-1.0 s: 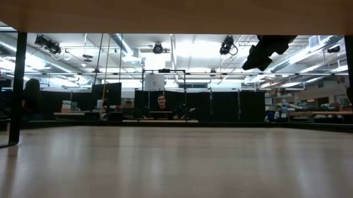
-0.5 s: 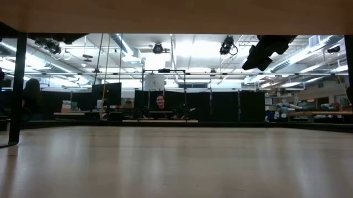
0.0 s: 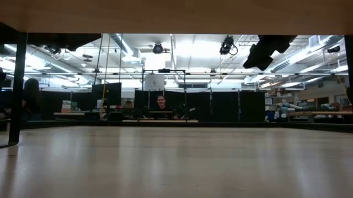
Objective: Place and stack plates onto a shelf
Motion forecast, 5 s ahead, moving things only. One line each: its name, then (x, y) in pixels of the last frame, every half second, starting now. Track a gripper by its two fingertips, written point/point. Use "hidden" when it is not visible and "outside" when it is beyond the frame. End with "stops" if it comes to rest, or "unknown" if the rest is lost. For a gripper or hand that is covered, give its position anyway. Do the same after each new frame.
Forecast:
left gripper: (101, 36)/(100, 32) (95, 43)/(93, 38) stops
right gripper: (243, 67)/(245, 67) (253, 26)/(256, 23) outside outside outside (274, 36)/(280, 30) (272, 43)/(278, 35) stops

